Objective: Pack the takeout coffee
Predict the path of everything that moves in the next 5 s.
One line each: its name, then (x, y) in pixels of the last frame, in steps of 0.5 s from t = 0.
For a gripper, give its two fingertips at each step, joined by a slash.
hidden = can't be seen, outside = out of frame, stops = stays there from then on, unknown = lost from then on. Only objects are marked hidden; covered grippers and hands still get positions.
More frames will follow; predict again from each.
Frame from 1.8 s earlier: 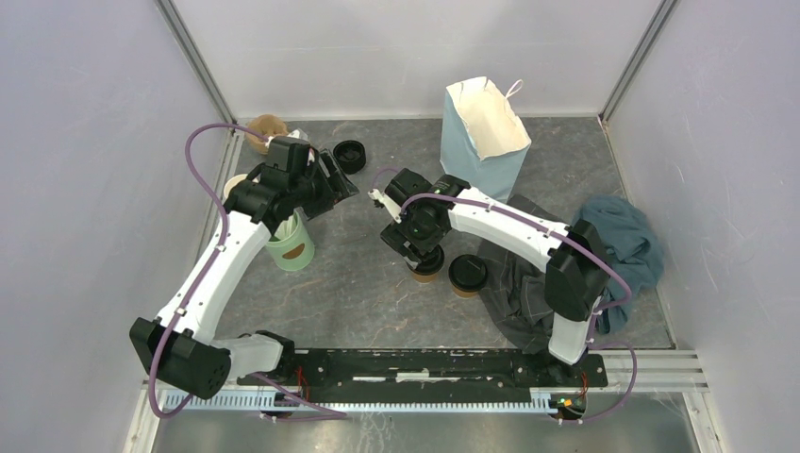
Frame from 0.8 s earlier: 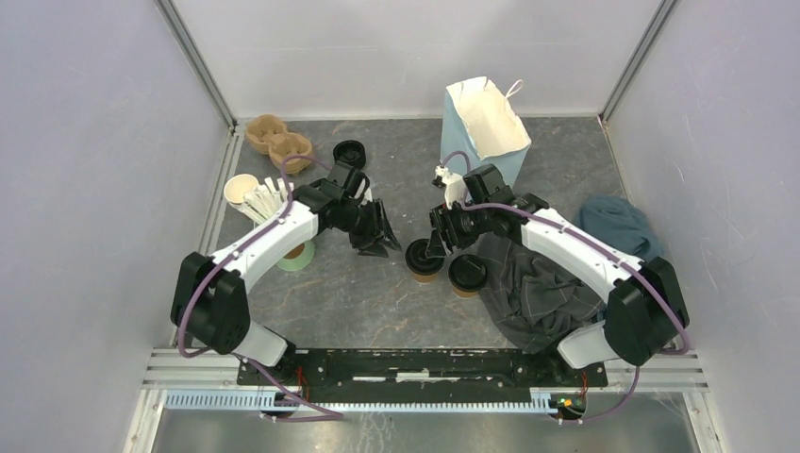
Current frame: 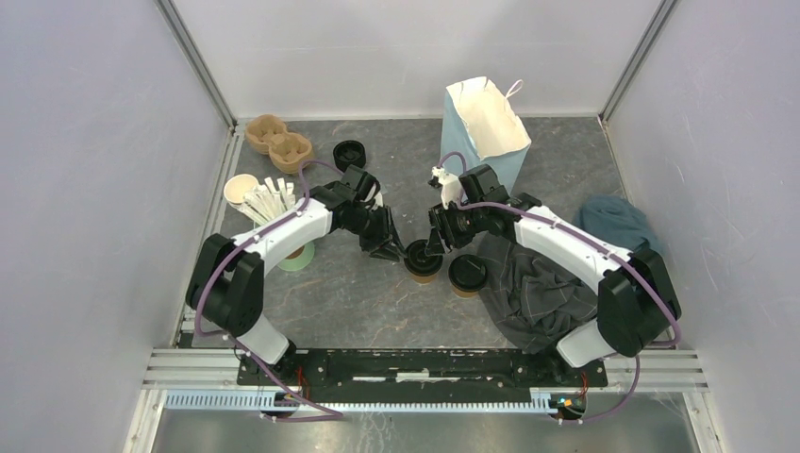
robot's left gripper: (400, 259)/(406, 256) (404, 261)/(407, 260) (406, 268)/(407, 267) (394, 268)/(407, 263) (385, 247)/(403, 239) (397, 245)/(414, 237) (412, 255)/(430, 248) (409, 257)/(422, 253) (406, 260)/(421, 255) (392, 247)/(409, 240) (394, 255)/(405, 250)

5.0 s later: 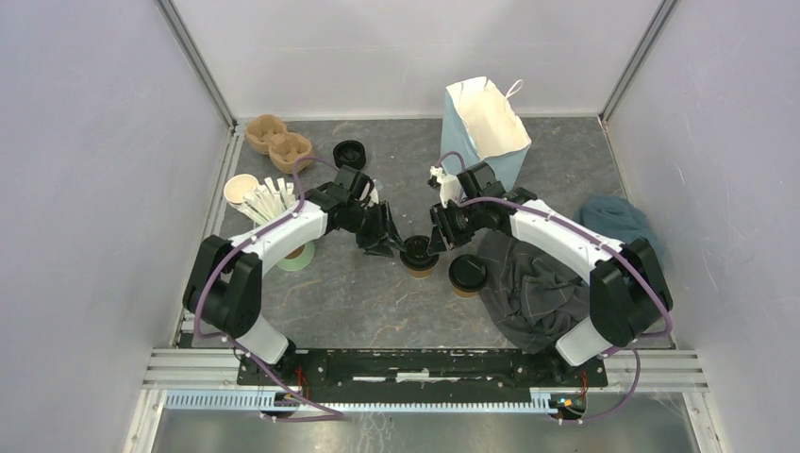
robot's left gripper: (394, 255)/(405, 250) (399, 256)/(406, 253) (399, 258)/(405, 256) (393, 241)/(411, 234) (396, 252)/(413, 245) (398, 257)/(409, 252) (395, 260)/(409, 255) (391, 255)/(412, 247) (369, 209)/(398, 204) (285, 145)/(319, 130) (246, 135)/(269, 120)
robot's right gripper: (428, 252)/(435, 248) (428, 252)/(434, 249) (427, 253)/(432, 250) (421, 246)/(432, 239) (423, 250)/(435, 242) (417, 254)/(429, 246) (416, 249)/(431, 238) (424, 244)/(443, 229) (435, 244)/(456, 226) (439, 234)/(463, 214) (454, 198)/(484, 177)

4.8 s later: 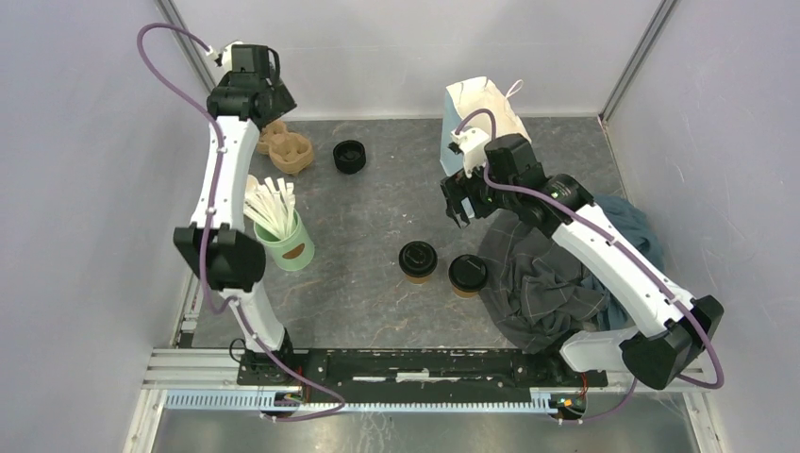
brown pulp cup carrier: (279, 144) (280, 144) (281, 144) (282, 144) (282, 144) (282, 144) (283, 144) (288, 145) (290, 149) stops
robot's left gripper: (253, 124)/(281, 107) (253, 142)/(266, 134) (251, 140)/(260, 134) (251, 139)/(258, 134) (251, 136)/(256, 132) (253, 139)/(257, 136) (253, 139)/(257, 136) (258, 139)/(261, 136) (262, 143)/(265, 140) (260, 150)/(271, 139) (267, 158)/(276, 150)
robot's right gripper: (448, 211)/(476, 190) (477, 178)/(510, 156) (493, 173)/(526, 155) (496, 162)/(529, 145) (496, 163)/(528, 146) (495, 163)/(528, 146) (496, 162)/(529, 145) (498, 162)/(531, 145) (496, 163)/(529, 146) (493, 164)/(525, 148) (483, 173)/(513, 158)

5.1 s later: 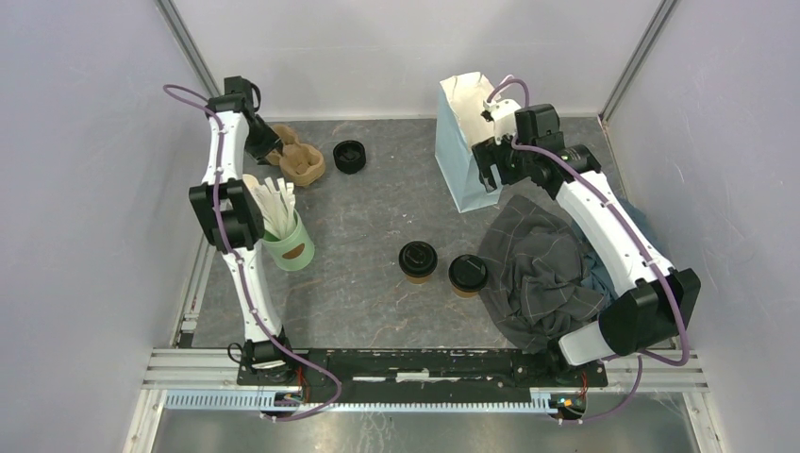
robot's left gripper: (271, 164)/(281, 156) (280, 168)/(286, 163) (282, 169)/(286, 167) (285, 165)/(286, 164) (284, 167)/(284, 166) (285, 161)/(285, 161) (276, 150)/(276, 150) (282, 146)/(282, 146) (279, 135)/(279, 135) (275, 136)/(285, 123) (276, 150)/(289, 138)

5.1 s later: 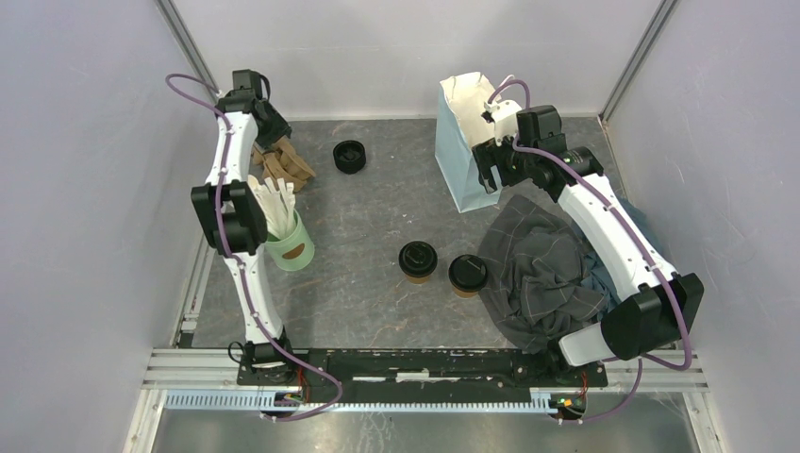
brown pulp cup carrier: (282, 161) (284, 163) (286, 160) (291, 151) (298, 141) (309, 102) (394, 97) (411, 112) (412, 119) stops
robot's left gripper: (274, 150)/(287, 138) (276, 152)/(286, 143) (282, 150)/(282, 150) (283, 147)/(283, 147) (288, 143)/(288, 143) (299, 106)/(299, 106) (382, 100)/(382, 100) (396, 117)/(396, 117) (397, 122)/(397, 122) stops
robot's right gripper: (481, 179)/(510, 164) (481, 179)/(510, 164) (481, 179)/(510, 164) (483, 178)/(512, 163) (483, 178)/(512, 163) (482, 178)/(512, 163) (476, 161)/(506, 145) (451, 138)/(468, 129) (445, 152)/(451, 151) (446, 149)/(451, 146) (437, 151)/(437, 151)

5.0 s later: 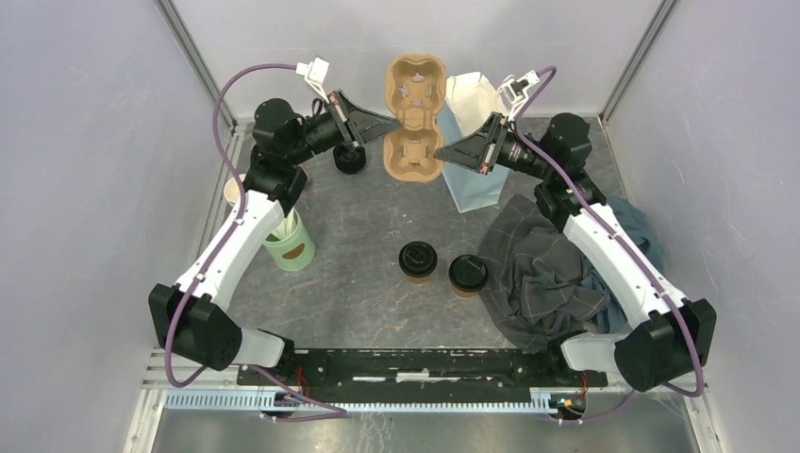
brown pulp cup carrier: (415, 119) (464, 83) (491, 82) (505, 82) (508, 81) (508, 81) (506, 81) (502, 79) (470, 91) (437, 114) (423, 151)
robot's left gripper: (399, 122)/(400, 122) (289, 113)/(315, 91) (260, 146)/(287, 132) (244, 150)/(268, 135) (254, 144)/(266, 133) (262, 140)/(268, 135) (269, 140)/(272, 135) (261, 161)/(274, 141) (256, 130)/(272, 107) (349, 94)/(366, 89) (357, 136)/(371, 145)
robot's right gripper: (437, 151)/(437, 151) (483, 110)/(483, 110) (510, 116)/(510, 116) (520, 111)/(520, 111) (522, 111)/(522, 111) (523, 111)/(523, 111) (524, 110)/(524, 110) (523, 109)/(523, 109) (494, 120)/(494, 120) (451, 154)/(451, 154) (441, 202)/(441, 202)

